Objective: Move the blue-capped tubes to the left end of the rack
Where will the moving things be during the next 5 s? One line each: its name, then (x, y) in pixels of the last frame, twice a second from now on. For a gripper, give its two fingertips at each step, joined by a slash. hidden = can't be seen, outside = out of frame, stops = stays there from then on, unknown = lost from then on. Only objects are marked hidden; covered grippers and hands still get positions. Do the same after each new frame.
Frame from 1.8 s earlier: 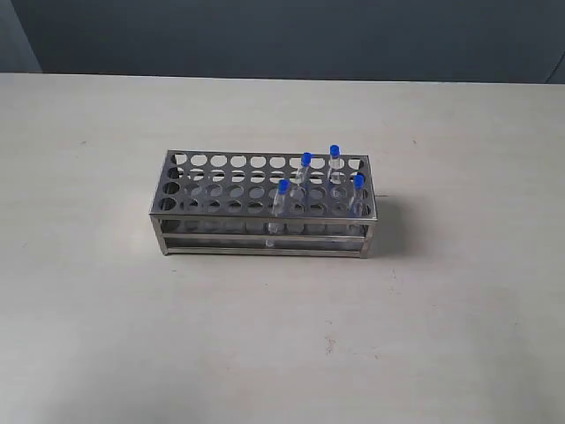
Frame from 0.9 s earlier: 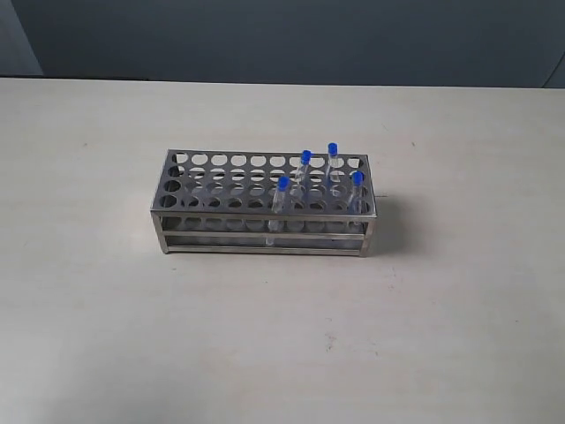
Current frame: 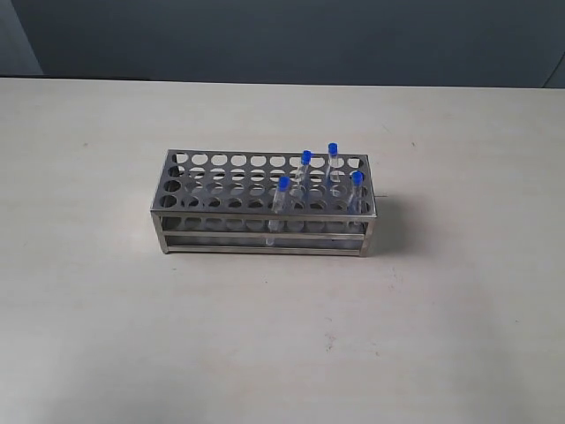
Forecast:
blue-capped test tube: (354, 203) (354, 203) (354, 203) (354, 203) (354, 203) (359, 181) (316, 134) (189, 102) (167, 136) (176, 157) (181, 170)
robot's right gripper: outside (480, 111)/(480, 111) (356, 159)/(389, 140) (350, 164)/(379, 150) (348, 188)/(376, 174) (357, 180)/(367, 175) (354, 89)/(366, 83) (173, 82)/(184, 76) (154, 117)/(163, 110) (160, 116)/(169, 109) (169, 142)/(178, 135)

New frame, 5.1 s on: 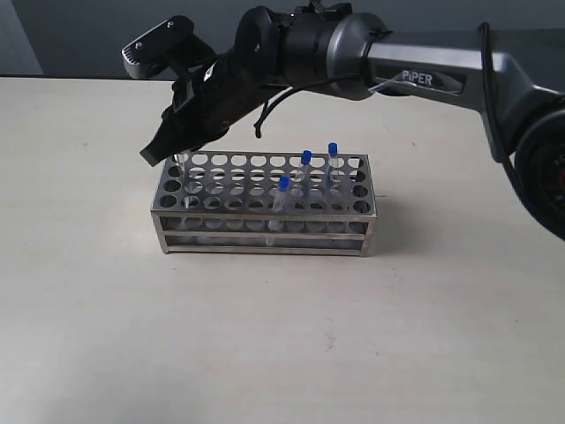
blue-capped test tube: (277, 211) (277, 211) (277, 211) (277, 211) (277, 211) (275, 194) (240, 137) (201, 117) (176, 146) (177, 162) (174, 165)
robot's right gripper: (169, 143)/(178, 136) (157, 135)/(180, 119) (231, 160)/(254, 141) (250, 185)/(272, 166) (268, 195)/(280, 185) (270, 179)/(279, 171) (258, 100)/(269, 92) (176, 96)/(186, 87) (164, 135)/(173, 125) (166, 158)/(175, 149) (159, 156)/(168, 148)

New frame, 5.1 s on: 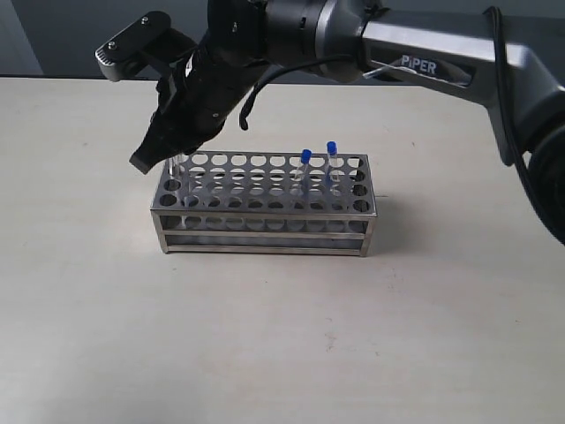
blue-capped test tube: (174, 165) (174, 159) (175, 154) (177, 155) (178, 167) (180, 178) (181, 185) stops
robot's right gripper: (160, 156)/(169, 148) (165, 153)/(174, 145) (168, 149)/(178, 142) (164, 134)/(175, 126) (167, 160)/(177, 153) (160, 176)/(187, 158) (268, 141)/(295, 122) (284, 159)/(310, 145) (294, 156)/(302, 152) (293, 156)/(301, 152) (289, 158)/(306, 149)

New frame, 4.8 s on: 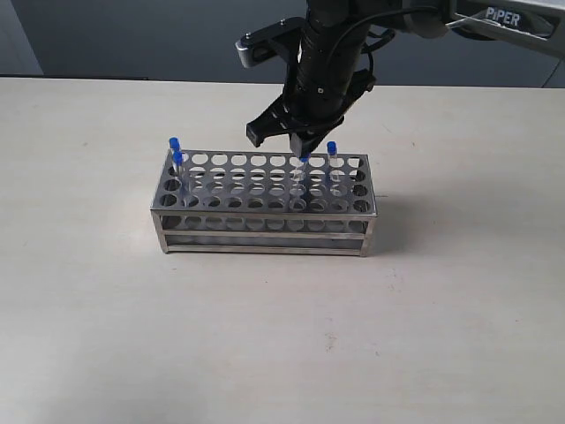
blue-capped test tube: (299, 182) (298, 182) (302, 164) (295, 143) (240, 140) (190, 140) (179, 158) (173, 171) (167, 172) (168, 173) (172, 192)
robot's right gripper: (293, 156)/(301, 152) (287, 162)/(309, 150) (291, 170)/(301, 165) (297, 123)/(307, 117) (220, 118)/(230, 112) (177, 122)/(187, 116) (172, 150)/(182, 144) (158, 161)/(168, 156) (145, 162)/(155, 156) (146, 164)/(156, 158) (141, 187)/(167, 171)

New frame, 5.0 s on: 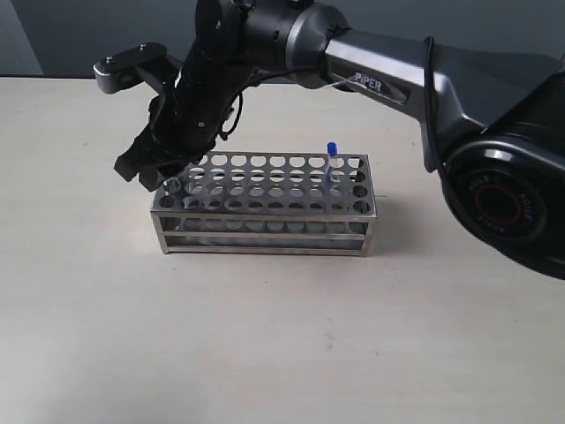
blue-capped test tube: (333, 175) (333, 175) (333, 175) (334, 175) (335, 174) (338, 136) (266, 134) (206, 154) (189, 162) (174, 170) (171, 186)
robot's right gripper: (141, 187)/(167, 171) (186, 135)/(211, 118) (294, 115)/(318, 103) (308, 144)/(331, 132) (316, 158)/(337, 146) (325, 128)/(334, 123) (277, 82)/(287, 77) (162, 133)/(172, 125) (163, 155)/(172, 147) (157, 151)/(167, 144) (155, 176)/(164, 168)

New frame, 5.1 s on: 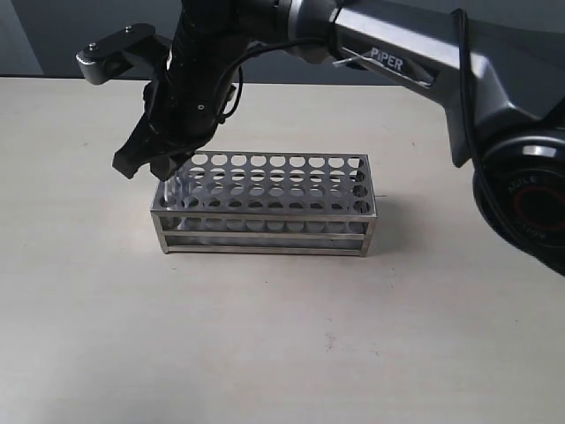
blue-capped test tube: (170, 189) (169, 203) (171, 206) stops
robot's right gripper: (152, 177)/(162, 169) (148, 193)/(157, 186) (133, 209)/(167, 186) (123, 171)/(162, 149) (166, 90)/(191, 73) (305, 28)/(305, 28) outside outside outside outside outside

